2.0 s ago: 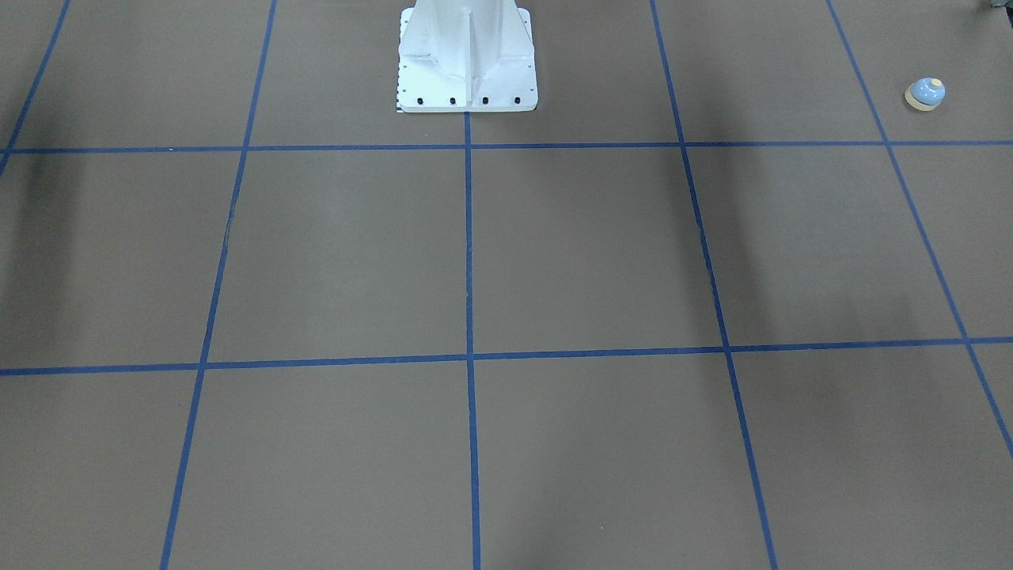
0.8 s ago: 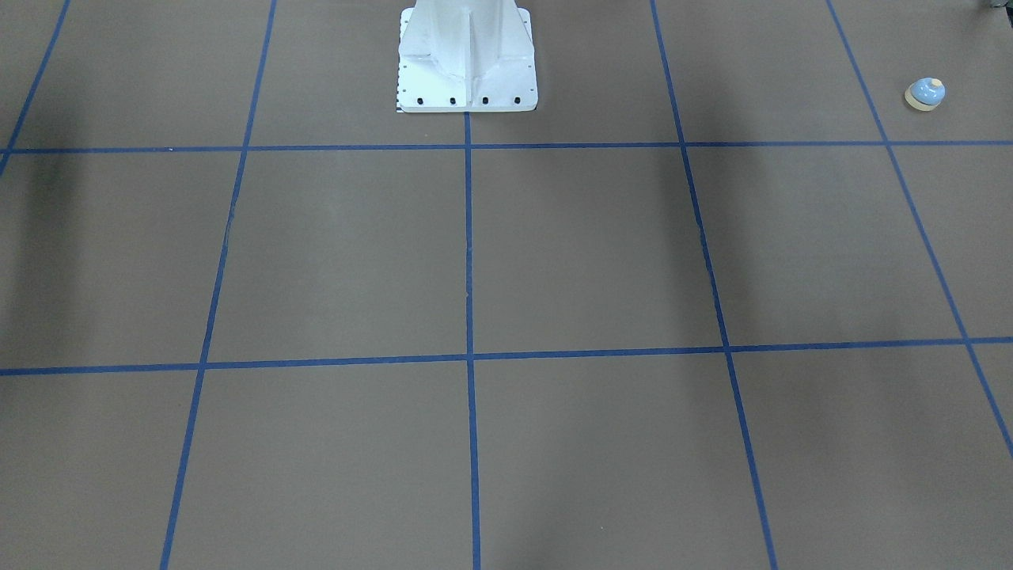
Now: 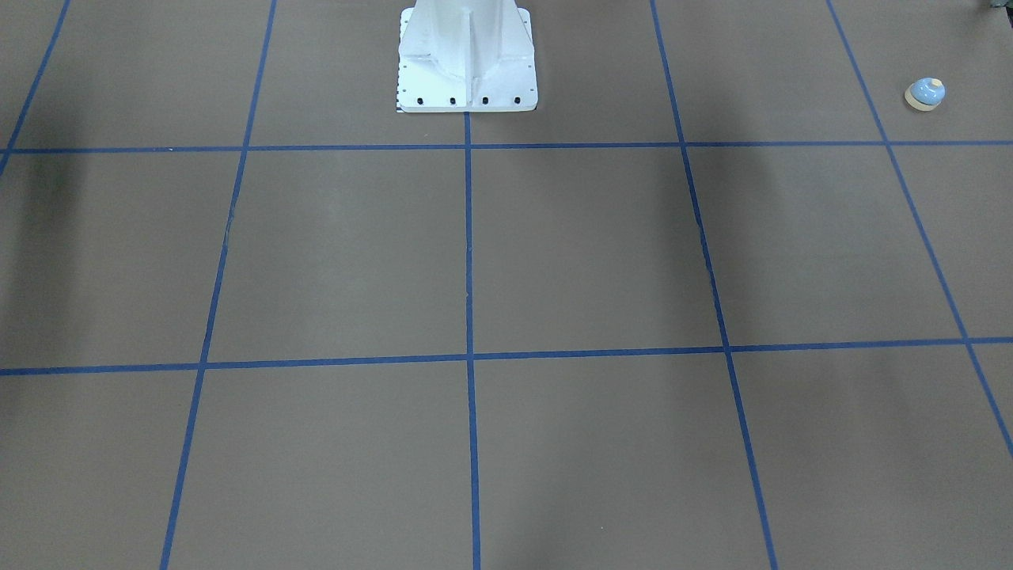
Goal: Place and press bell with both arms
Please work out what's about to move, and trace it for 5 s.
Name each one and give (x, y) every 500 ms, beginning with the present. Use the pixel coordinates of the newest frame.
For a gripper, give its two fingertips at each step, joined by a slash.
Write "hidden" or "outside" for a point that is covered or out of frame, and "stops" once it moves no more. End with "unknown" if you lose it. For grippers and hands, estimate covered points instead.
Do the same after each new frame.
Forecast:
robot's left gripper: outside outside outside/(1011, 162) outside/(985, 128) (996, 122)/(949, 116) (970, 117)/(927, 108) (961, 102)/(920, 93) (959, 94)/(917, 86) (949, 97)/(908, 90) stops

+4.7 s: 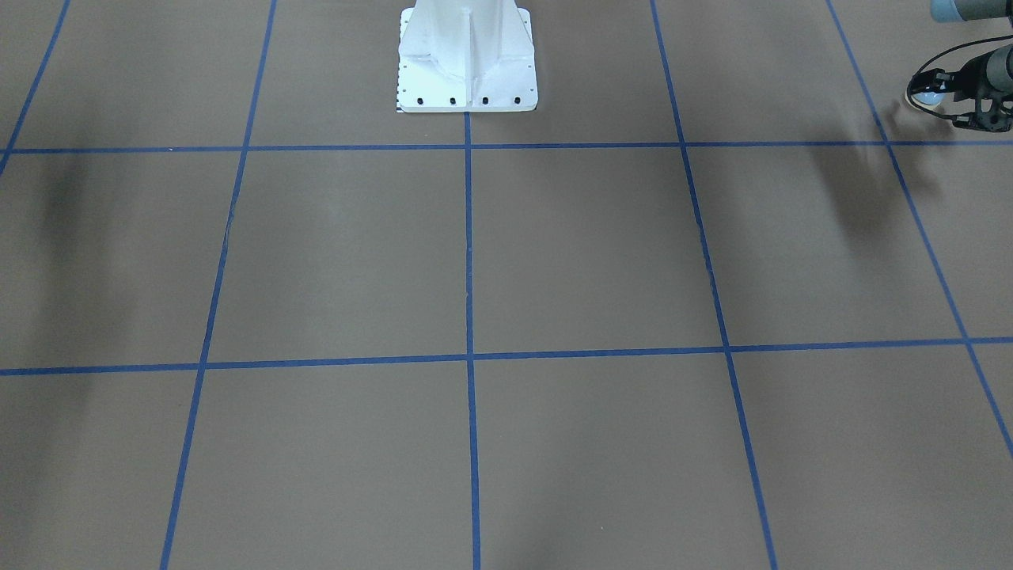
small blue bell: (926, 93) (926, 93) (926, 93) (926, 93) (926, 93) (926, 93) (926, 93) (922, 91) (919, 88) (916, 119) (914, 166)
robot's left gripper: (954, 97)/(911, 91) (952, 103)/(909, 97) (951, 102)/(909, 96) (951, 100)/(910, 94) (946, 100)/(909, 94) (944, 99)/(907, 93) (941, 99)/(908, 93) (938, 99)/(908, 93) (935, 92)/(905, 84) (927, 108)/(896, 101) (928, 165)/(894, 160)

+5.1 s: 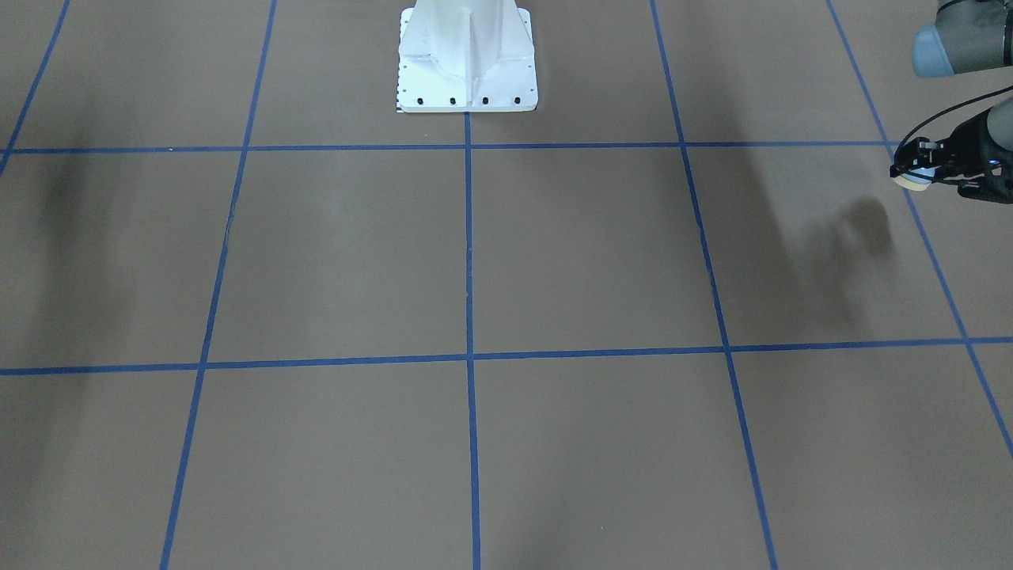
small blue bell: (913, 174) (814, 214) (715, 254) (620, 291) hidden hidden hidden hidden hidden (475, 296) (475, 296)
robot's left gripper: (928, 177)/(893, 172) (908, 234)/(868, 231) (805, 267)/(763, 270) (641, 288)/(600, 296) (556, 303)/(517, 309) (507, 293)/(468, 299) (497, 293)/(458, 298) (497, 291)/(453, 296) (502, 302)/(444, 307) (589, 341)/(526, 348) (776, 356)/(713, 353)
robot's right gripper: outside outside outside outside outside outside outside outside outside outside (85, 263)/(14, 285)

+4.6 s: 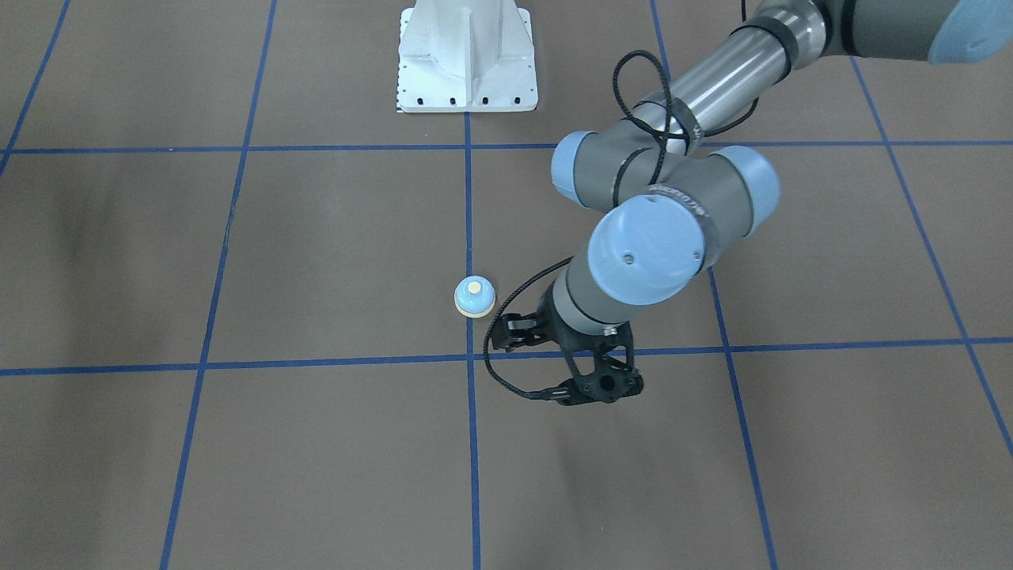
robot's left gripper: (605, 344)/(542, 350) (801, 355)/(738, 351) (995, 308)/(929, 297) outside outside stops
robot's right gripper: outside (102, 264)/(31, 287) (242, 265)/(168, 283) (357, 254)/(283, 267) (450, 259)/(393, 266) (468, 281)/(464, 282) (471, 286)/(471, 286) stops

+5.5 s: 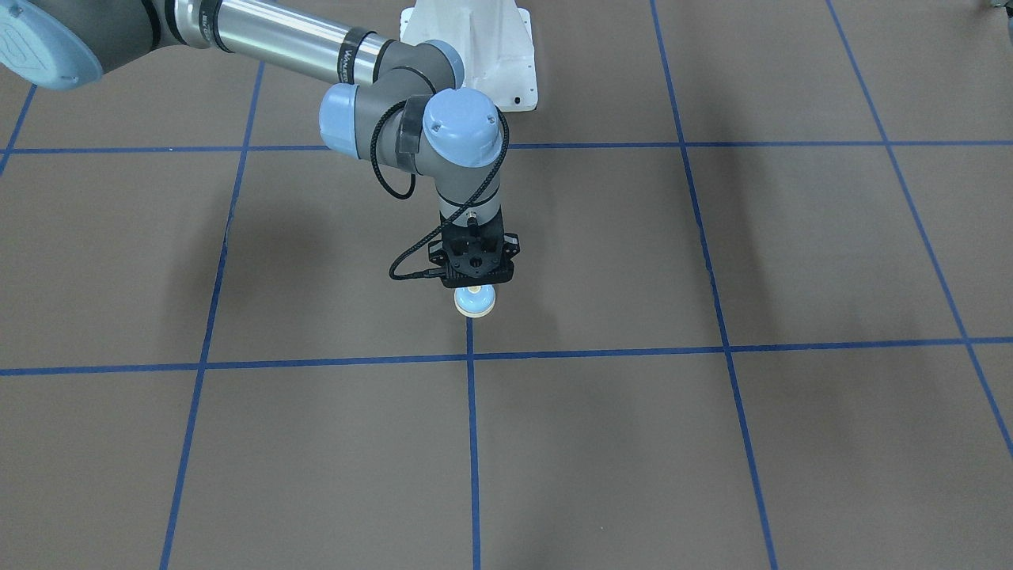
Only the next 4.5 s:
robot's right gripper: (479, 288)/(479, 288) (475, 293)/(470, 293) (381, 311)/(331, 317) (187, 338)/(109, 356) outside outside outside stops

